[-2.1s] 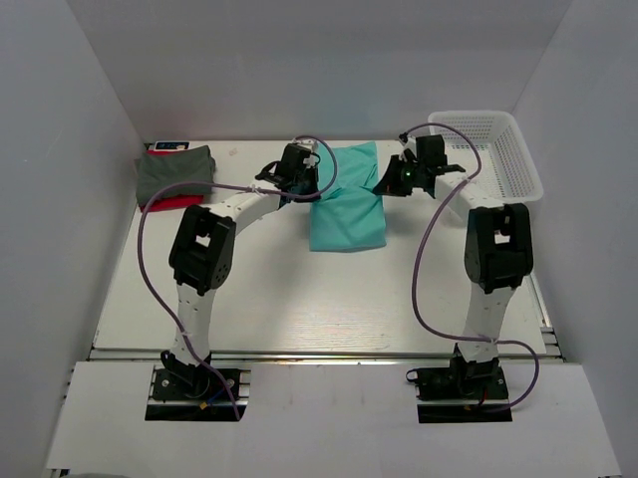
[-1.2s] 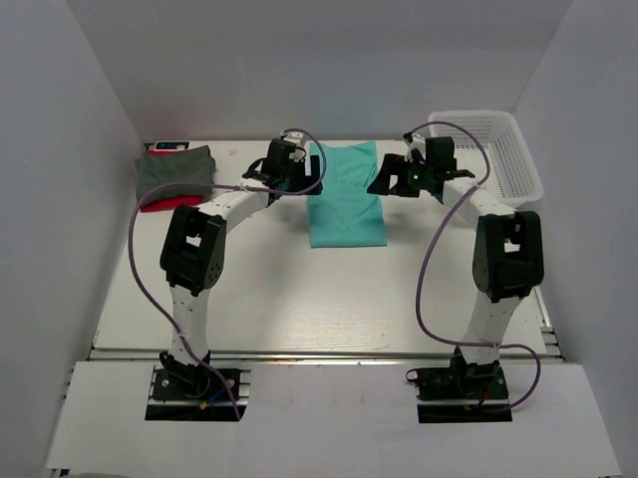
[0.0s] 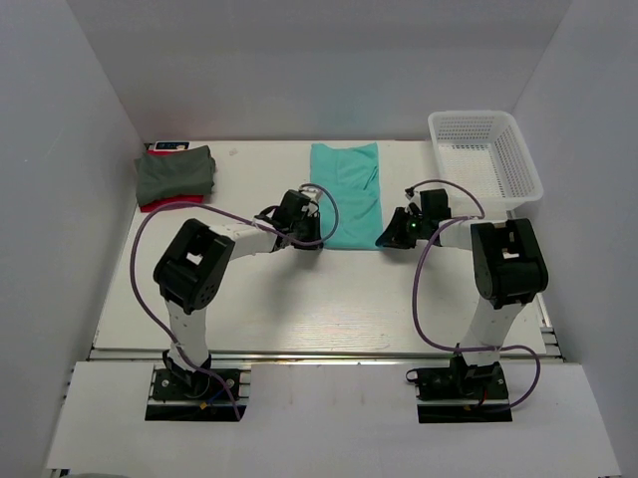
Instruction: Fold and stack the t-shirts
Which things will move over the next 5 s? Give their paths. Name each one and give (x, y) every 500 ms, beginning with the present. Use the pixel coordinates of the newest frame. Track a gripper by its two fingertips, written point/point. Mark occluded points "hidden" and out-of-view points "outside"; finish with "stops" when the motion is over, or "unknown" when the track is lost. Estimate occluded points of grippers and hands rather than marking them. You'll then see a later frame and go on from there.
teal t-shirt: (347, 198) (346, 228) (347, 262) (345, 274) (344, 272) (343, 262) (340, 251) (334, 239) (335, 240) (333, 242) (330, 245)
robot's left gripper: (319, 246)/(322, 246) (316, 275)/(316, 275) (322, 300)/(322, 300) (319, 300)/(319, 300) (318, 274)/(318, 274) (311, 251)/(311, 251) (305, 234)/(305, 234) (283, 210)/(308, 202) (300, 218)/(322, 216) (307, 260)/(326, 261) (300, 258)/(321, 260)
robot's right gripper: (377, 242)/(379, 243) (382, 266)/(382, 266) (394, 292)/(394, 292) (396, 292)/(396, 292) (389, 263)/(389, 263) (383, 245)/(383, 245) (374, 222)/(374, 222) (355, 187)/(369, 196) (357, 206)/(372, 211) (348, 241)/(362, 251) (348, 242)/(361, 251)

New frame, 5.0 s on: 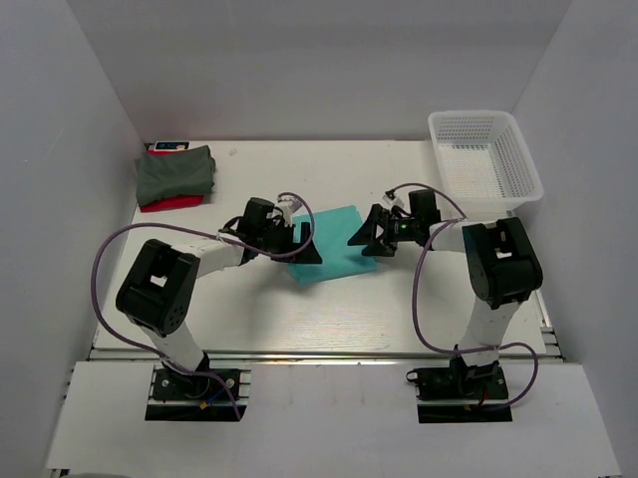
teal t-shirt: (330, 245) (331, 246) (334, 246) (329, 242) (296, 218) (255, 183) (223, 150) (200, 157) (190, 159) (180, 166) (179, 166)
robot's left gripper: (300, 258)/(321, 260) (281, 238)/(307, 237) (287, 247)/(311, 245) (305, 242)/(306, 242) (275, 205)/(276, 205) (222, 167)/(223, 168) (195, 124)/(196, 124) (172, 135)/(173, 136) (155, 143)/(156, 143) (129, 143)/(159, 149) (148, 141)/(180, 144)
robot's right gripper: (348, 242)/(361, 251) (367, 231)/(385, 230) (391, 248)/(415, 248) (395, 252)/(421, 254) (399, 256)/(426, 259) (400, 259)/(427, 263) (403, 256)/(430, 262) (407, 250)/(435, 256) (406, 248)/(434, 255) (401, 250)/(428, 257) (403, 246)/(430, 252)

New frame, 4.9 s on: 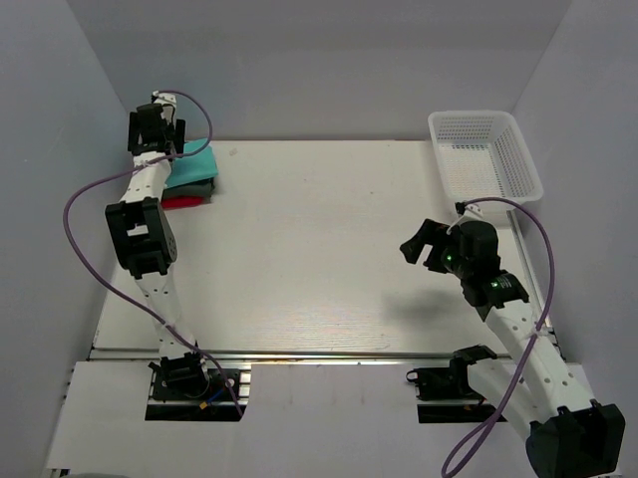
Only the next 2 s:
robot's left gripper: (139, 142)/(170, 147) (166, 161)/(196, 162) (168, 176)/(197, 175) (192, 156)/(222, 153) (261, 255)/(290, 258)
robot's right gripper: (402, 246)/(429, 253) (403, 249)/(430, 255) (404, 248)/(432, 254) (398, 254)/(423, 257) (398, 266)/(424, 269)

